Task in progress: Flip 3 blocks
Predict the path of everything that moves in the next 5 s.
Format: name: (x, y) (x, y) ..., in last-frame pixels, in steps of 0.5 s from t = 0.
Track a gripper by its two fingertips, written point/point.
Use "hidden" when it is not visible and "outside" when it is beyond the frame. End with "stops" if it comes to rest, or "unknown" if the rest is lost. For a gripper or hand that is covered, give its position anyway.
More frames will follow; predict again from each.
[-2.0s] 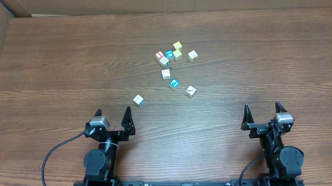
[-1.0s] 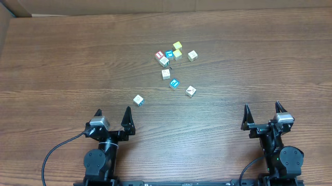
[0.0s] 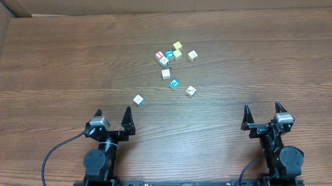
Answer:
robot's right gripper: (246, 105)/(275, 103) (246, 105)/(275, 103) (246, 105)/(275, 103) (246, 105)/(275, 103) (246, 105)/(275, 103) (247, 105)/(275, 103) (261, 95)/(296, 91) (265, 63)/(300, 62) (238, 59)/(245, 60) (214, 66)/(228, 68) (194, 78)/(207, 81)

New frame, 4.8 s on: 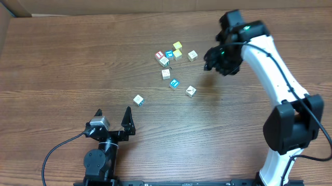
robot's right gripper: (205, 70)/(218, 73) (185, 87)/(198, 90) (190, 88)/(198, 91) (190, 88)/(200, 89) (185, 79)/(203, 79) (185, 84)/(202, 82) (188, 90)/(199, 89) (190, 91)/(198, 91) (191, 92)/(197, 91) (192, 95)/(198, 94) (192, 89)/(198, 89)

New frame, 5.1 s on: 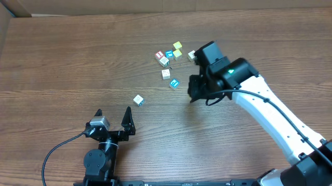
robot's right gripper: (190, 92)/(197, 93) (177, 113)/(183, 114) (176, 120)/(182, 120) (175, 121)/(183, 122) (169, 110)/(182, 109) (174, 75)/(190, 72) (170, 87)/(182, 81) (171, 86)/(181, 82) (173, 85)/(178, 82) (171, 86)/(181, 83) (175, 87)/(181, 85)

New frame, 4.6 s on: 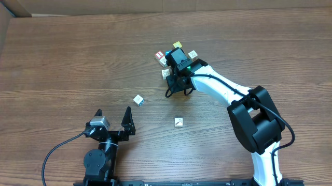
robot's right gripper: (173, 86)/(180, 83) (176, 85)/(182, 83) (179, 87)/(185, 86) (178, 94)/(184, 94) (165, 114)/(171, 113) (157, 121)/(163, 120) (157, 125)/(165, 124) (154, 122)/(168, 120) (152, 128)/(152, 128) (155, 135)/(155, 135) (160, 128)/(160, 128)

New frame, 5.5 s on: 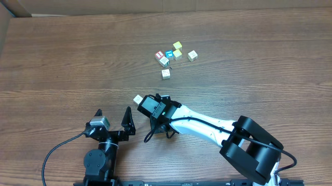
robot's right gripper: (163, 124)/(163, 124) (164, 123)/(164, 123) (161, 117)/(162, 116) (182, 100)/(182, 100) (183, 106)/(183, 106) (181, 110)/(181, 110) (180, 113)/(180, 113) (180, 115)/(180, 115) stops

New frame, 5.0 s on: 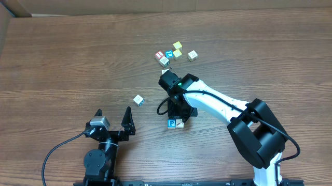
white block with blue side: (139, 100) (139, 100) (139, 100) (139, 100) hidden hidden hidden (229, 125) (233, 125) stops
robot's right gripper: (180, 117)/(180, 117) (179, 118)/(179, 118) (176, 110)/(179, 110) (142, 87)/(160, 82) (137, 102)/(148, 94) (141, 102)/(147, 97) (161, 89)/(167, 87) (189, 107)/(210, 104) (199, 110)/(223, 107) (221, 118)/(243, 120) (219, 120)/(241, 123)

